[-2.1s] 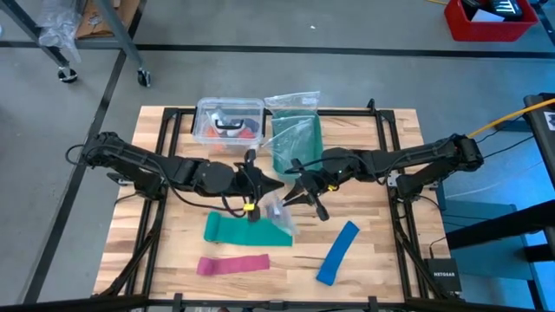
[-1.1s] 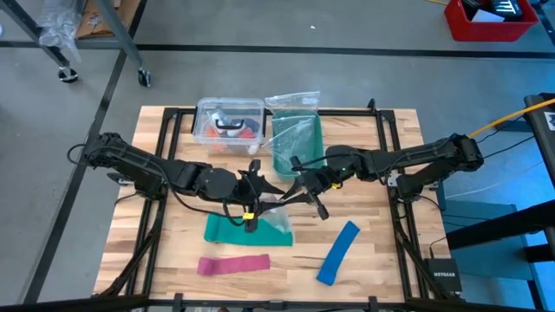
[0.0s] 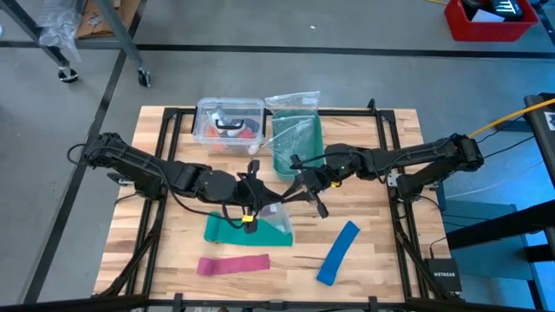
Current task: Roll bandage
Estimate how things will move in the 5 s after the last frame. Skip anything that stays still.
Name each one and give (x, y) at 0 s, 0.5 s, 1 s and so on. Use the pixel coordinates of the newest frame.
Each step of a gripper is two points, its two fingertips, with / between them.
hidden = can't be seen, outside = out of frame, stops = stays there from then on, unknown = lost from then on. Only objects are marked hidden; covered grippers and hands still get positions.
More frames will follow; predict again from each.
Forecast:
robot's left gripper: (284, 197)/(284, 197) (285, 191)/(285, 191) (286, 188)/(286, 188) (282, 179)/(282, 179) (280, 189)/(280, 198) (283, 191)/(283, 201) (286, 192)/(286, 201) stops

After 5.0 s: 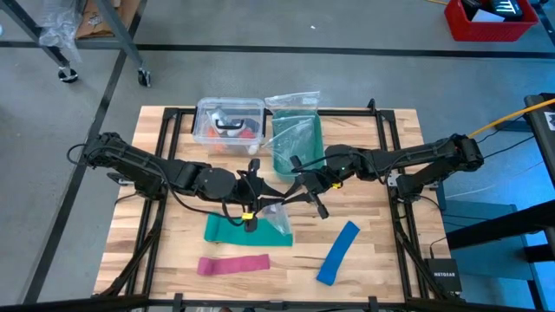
clear zip bag: (274, 212) (273, 207) (273, 205) (273, 204) (276, 208) (279, 211) (276, 209) (274, 206) (274, 205) (273, 200) (272, 193)
rolled purple bandage: (268, 209) (268, 205) (267, 203) (267, 202) (270, 205) (272, 209) (269, 206) (268, 202) (268, 204) (268, 200) (267, 195)
robot's left gripper: (284, 196)/(284, 199) (284, 197)/(284, 197) (283, 191)/(283, 191) (284, 188)/(284, 188) (284, 178)/(284, 178) (282, 186)/(282, 187) (284, 188)/(283, 200) (285, 190)/(285, 197) (284, 192)/(284, 192) (282, 183)/(282, 183) (280, 176)/(280, 176)
robot's right gripper: (282, 204)/(281, 201) (282, 203)/(281, 201) (281, 203)/(280, 201) (283, 205)/(282, 203) (286, 211)/(284, 209) (287, 212)/(285, 210) (283, 205)/(281, 203) (282, 204)/(281, 202) (282, 205)/(281, 202) (283, 205)/(282, 203) (290, 214)/(289, 213)

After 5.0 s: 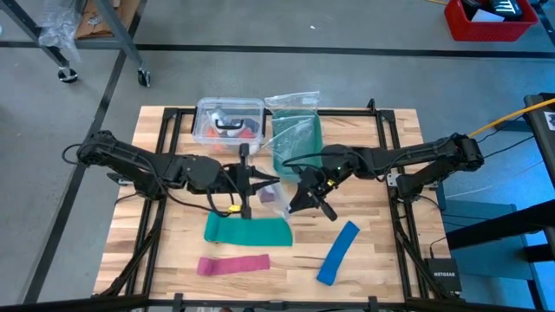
clear zip bag: (272, 193) (273, 193) (268, 179) (261, 162) (271, 146) (302, 146) (305, 154) (308, 163) stops
rolled purple bandage: (267, 195) (268, 194) (261, 181) (252, 165) (262, 150) (298, 148) (301, 157) (304, 165) (306, 168) stops
robot's left gripper: (280, 176)/(280, 176) (278, 173)/(278, 173) (278, 171)/(278, 171) (263, 153)/(263, 153) (268, 130)/(268, 130) (305, 126)/(305, 126) (314, 152)/(314, 152) (308, 166)/(310, 169) (318, 148)/(319, 149) (318, 134)/(321, 137) (285, 104)/(290, 113)
robot's right gripper: (290, 214)/(289, 213) (293, 217)/(292, 215) (294, 221)/(287, 211) (305, 219)/(294, 209) (340, 186)/(329, 170) (359, 176)/(350, 159) (350, 172)/(344, 155) (351, 171)/(344, 154) (351, 172)/(344, 155) (361, 180)/(352, 164) (389, 176)/(381, 158)

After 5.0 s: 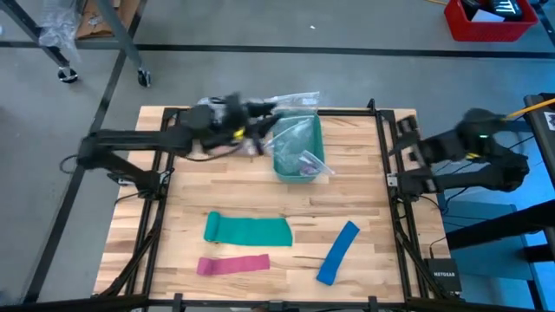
robot's left gripper: (285, 104)/(290, 113) (229, 143)/(231, 154) (229, 166)/(230, 175) (227, 171)/(228, 181) (228, 175)/(228, 185) (224, 182)/(224, 191) (222, 181)/(222, 190) (220, 175)/(220, 185) (216, 171)/(216, 181) stops
robot's right gripper: (389, 176)/(381, 158) (393, 169)/(391, 153) (356, 184)/(354, 170) (346, 185)/(345, 172) (342, 182)/(342, 169) stops

